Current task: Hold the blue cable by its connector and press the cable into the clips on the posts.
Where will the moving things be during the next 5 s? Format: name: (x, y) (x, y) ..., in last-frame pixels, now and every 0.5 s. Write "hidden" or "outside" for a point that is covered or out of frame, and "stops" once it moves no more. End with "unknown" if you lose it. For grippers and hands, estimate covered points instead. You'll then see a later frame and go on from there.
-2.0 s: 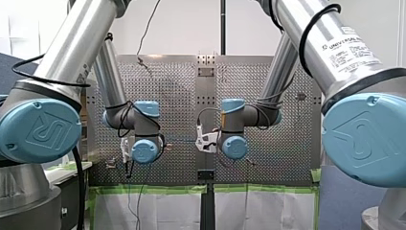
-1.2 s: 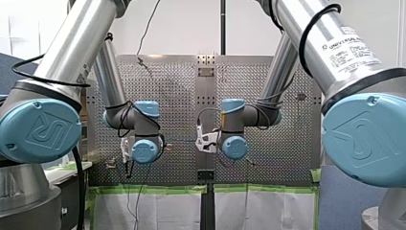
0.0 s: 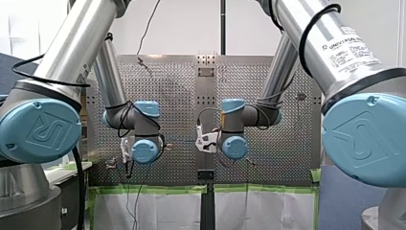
blue cable: (151, 170) (151, 170) (151, 170) (151, 170) (150, 177) (148, 181) (147, 178) (146, 174) (144, 168) (148, 158) (146, 146)
robot's left gripper: (160, 140) (160, 140) (160, 140) (160, 140) (159, 152) (157, 158) (155, 162) (154, 160) (149, 150) (155, 130) (153, 112)
robot's right gripper: (216, 136) (216, 136) (216, 136) (216, 136) (210, 155) (211, 166) (211, 166) (206, 158) (207, 134) (206, 113) (210, 99)

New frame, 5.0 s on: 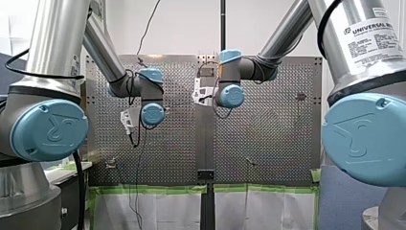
blue cable: (146, 146) (142, 136) (138, 129) (133, 125) (128, 122) (122, 122) (119, 124) (119, 127) (121, 130) (120, 132) (119, 134)
robot's left gripper: (153, 112) (149, 93) (142, 77) (139, 66) (133, 61) (127, 60) (126, 59) (126, 63) (125, 64) (125, 64) (126, 68)
robot's right gripper: (210, 99) (207, 97) (198, 83) (194, 72) (190, 62) (186, 64) (185, 56) (184, 60) (186, 61) (189, 62) (194, 64)

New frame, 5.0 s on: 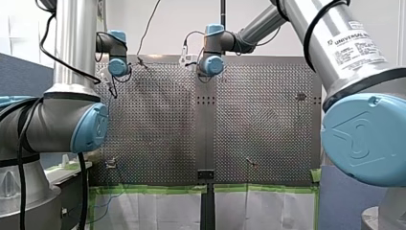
blue cable: (119, 134) (117, 134) (117, 135) (119, 135) (121, 135) (124, 135) (128, 136) stops
robot's left gripper: (126, 68) (125, 66) (125, 69) (127, 71) (126, 71) (129, 74) (131, 62) (132, 59) (137, 61) stops

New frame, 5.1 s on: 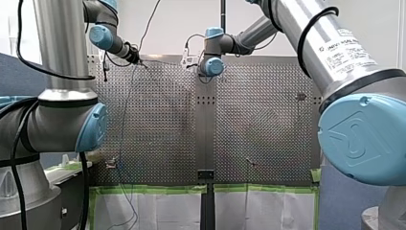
blue cable: (129, 137) (129, 137) (129, 137) (129, 137) (130, 137) (130, 137) (131, 137) (131, 137) (131, 138) (132, 135) (134, 127)
robot's left gripper: (137, 58) (139, 58) (147, 59) (146, 62) (151, 64) (152, 63) (152, 62) (149, 61) (154, 70) (161, 91) (169, 107)
robot's right gripper: (194, 66) (194, 66) (195, 67) (195, 67) (195, 67) (195, 67) (195, 67) (195, 67) (197, 77) (208, 92) (212, 103)

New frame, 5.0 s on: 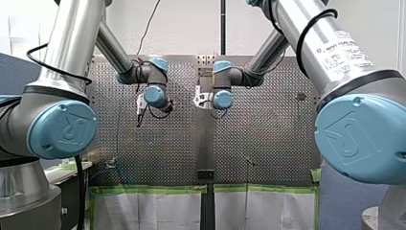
blue cable: (134, 127) (138, 122) (146, 120) (153, 121) (160, 123) (166, 125) (170, 126) (173, 126) (176, 126) stops
robot's left gripper: (169, 107) (184, 120) (191, 134) (199, 143) (210, 153) (222, 165) (221, 180) (223, 176) (228, 170) (232, 165) (234, 162)
robot's right gripper: (212, 103) (220, 124) (232, 144) (248, 155) (261, 182) (274, 177) (286, 170) (286, 168) (294, 166) (296, 164) (300, 162)

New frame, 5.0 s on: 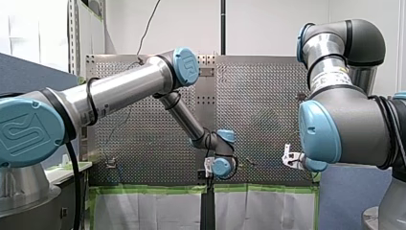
robot's left gripper: (234, 162) (234, 163) (232, 162) (232, 160) (232, 159) (229, 162) (225, 163) (228, 163) (241, 168) (246, 164) (250, 164)
robot's right gripper: (300, 162) (301, 163) (301, 161) (300, 161) (301, 157) (300, 160) (302, 153) (299, 154) (297, 155) stops

